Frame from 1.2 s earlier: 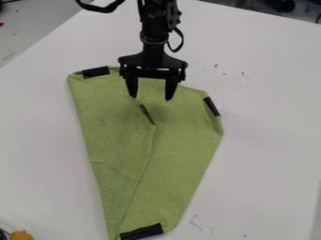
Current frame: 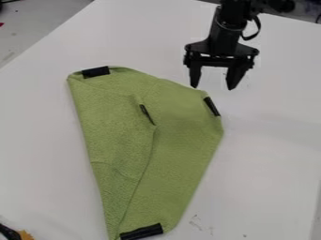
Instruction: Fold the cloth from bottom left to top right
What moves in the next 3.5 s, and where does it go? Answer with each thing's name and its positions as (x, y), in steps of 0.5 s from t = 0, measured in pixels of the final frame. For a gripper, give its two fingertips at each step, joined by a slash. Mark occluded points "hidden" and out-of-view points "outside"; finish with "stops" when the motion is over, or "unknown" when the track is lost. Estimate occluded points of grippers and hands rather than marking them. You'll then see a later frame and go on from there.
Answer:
green cloth: (145, 143) (147, 142) (148, 142) (149, 142) (149, 140) (146, 142) (141, 146) (137, 149)
black robot gripper: (194, 87)/(230, 89) (200, 95)/(227, 96) (205, 103)/(223, 104) (211, 110)/(219, 111) (208, 105)/(215, 106) (188, 108)/(194, 108) (158, 118)/(164, 118) (134, 126)/(139, 125)

